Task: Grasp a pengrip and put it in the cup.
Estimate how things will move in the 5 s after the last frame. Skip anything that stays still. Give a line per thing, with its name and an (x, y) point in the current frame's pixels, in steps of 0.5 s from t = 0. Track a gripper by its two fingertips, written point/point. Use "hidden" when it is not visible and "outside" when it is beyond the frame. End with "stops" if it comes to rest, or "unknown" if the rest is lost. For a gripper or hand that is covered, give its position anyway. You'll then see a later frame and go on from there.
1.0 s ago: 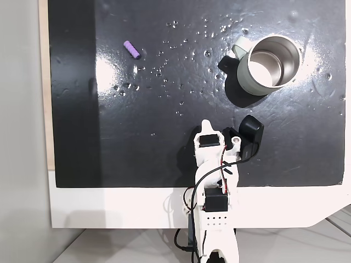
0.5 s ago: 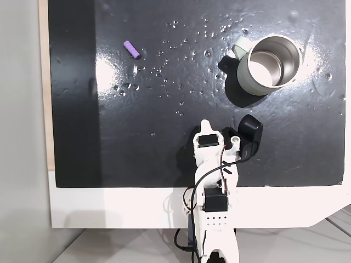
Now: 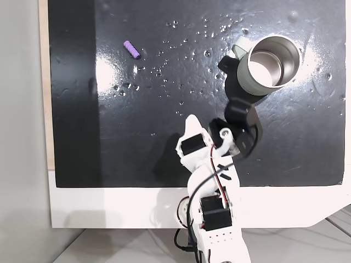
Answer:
gripper: (193, 112)/(193, 111) (183, 65)/(183, 65) (167, 23)/(164, 23) (153, 36)/(139, 41) (137, 38)/(120, 45) (138, 46)/(128, 52) (137, 48)/(137, 48) (142, 58)/(141, 58) (183, 42)/(182, 42) (262, 54)/(261, 54) (292, 57)/(292, 57)

